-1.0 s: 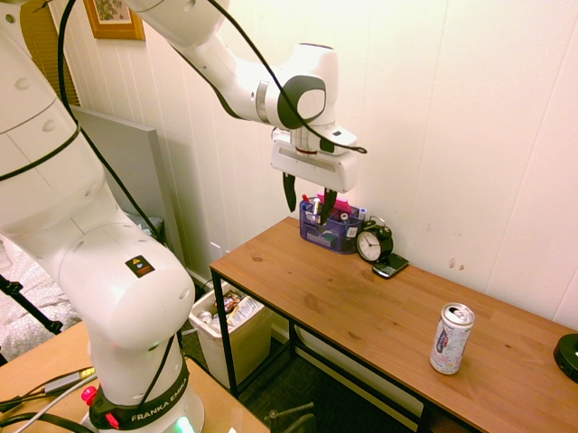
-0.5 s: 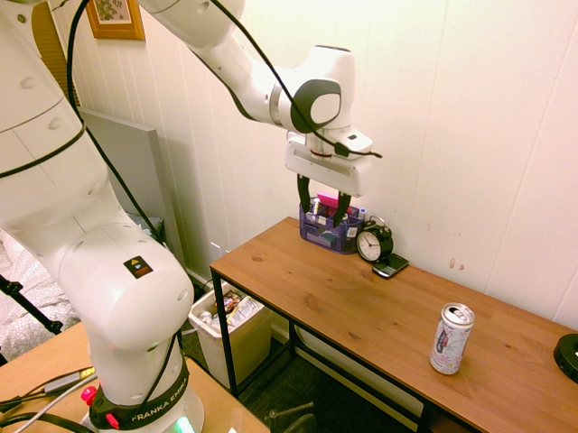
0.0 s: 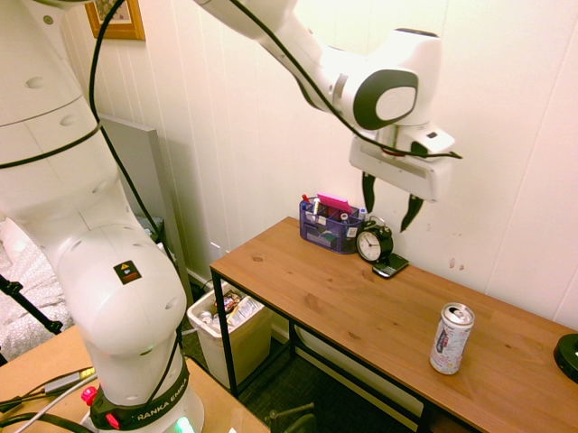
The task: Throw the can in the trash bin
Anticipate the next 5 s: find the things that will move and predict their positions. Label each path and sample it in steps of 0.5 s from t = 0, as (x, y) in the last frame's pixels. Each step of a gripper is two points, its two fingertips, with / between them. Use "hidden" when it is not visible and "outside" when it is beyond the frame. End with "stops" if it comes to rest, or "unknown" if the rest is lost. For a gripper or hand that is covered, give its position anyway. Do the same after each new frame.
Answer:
white soda can: (452, 339) (452, 339) (452, 339) (452, 339) (449, 342) (448, 342) (446, 342) (400, 309) (338, 265) (278, 224) (252, 228)
gripper: (404, 228)/(373, 211) (470, 253)/(434, 233) (489, 291)/(451, 268) (494, 318)/(455, 294) (484, 339)/(445, 313) (473, 347)/(434, 320) (466, 342)/(429, 318) (459, 337)/(435, 321) (435, 292)/(411, 279) (288, 217)/(270, 210) (230, 214)/(217, 209)

